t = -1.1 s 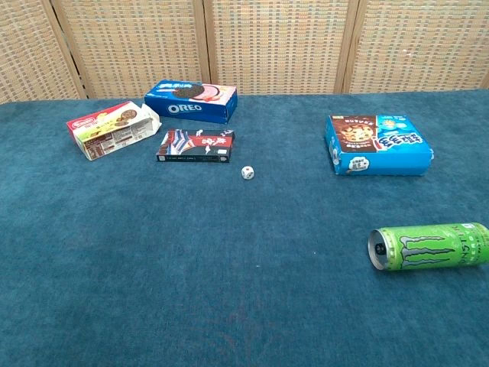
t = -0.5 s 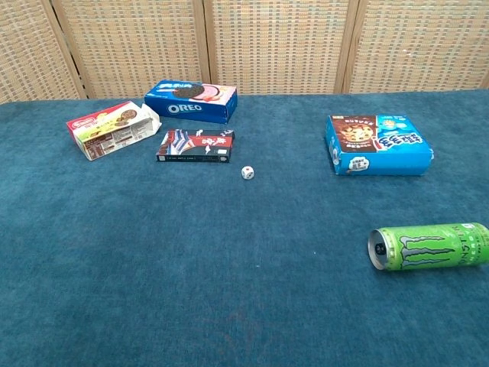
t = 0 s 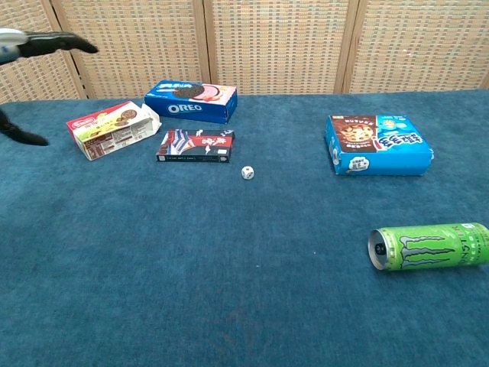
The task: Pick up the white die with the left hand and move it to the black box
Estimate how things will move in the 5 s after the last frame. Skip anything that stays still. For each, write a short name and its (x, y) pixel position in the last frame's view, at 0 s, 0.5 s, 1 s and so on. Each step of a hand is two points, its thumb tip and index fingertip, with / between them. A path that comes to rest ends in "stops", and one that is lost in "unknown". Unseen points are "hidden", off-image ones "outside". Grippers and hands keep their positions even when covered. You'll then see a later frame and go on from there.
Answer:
white die: (248, 173) (248, 173) (248, 173) (248, 173) (248, 173) (246, 172) (244, 155) (206, 96) (172, 70) (176, 127) (159, 163)
left robot hand: (47, 143)/(96, 50) (177, 120)/(199, 92) (217, 143)/(230, 124) (231, 176)/(244, 159) (244, 182)/(256, 165) (245, 179)/(253, 167) (244, 161)/(249, 151) (205, 102)/(212, 91) (161, 46)/(185, 21) (152, 34)/(187, 0) outside

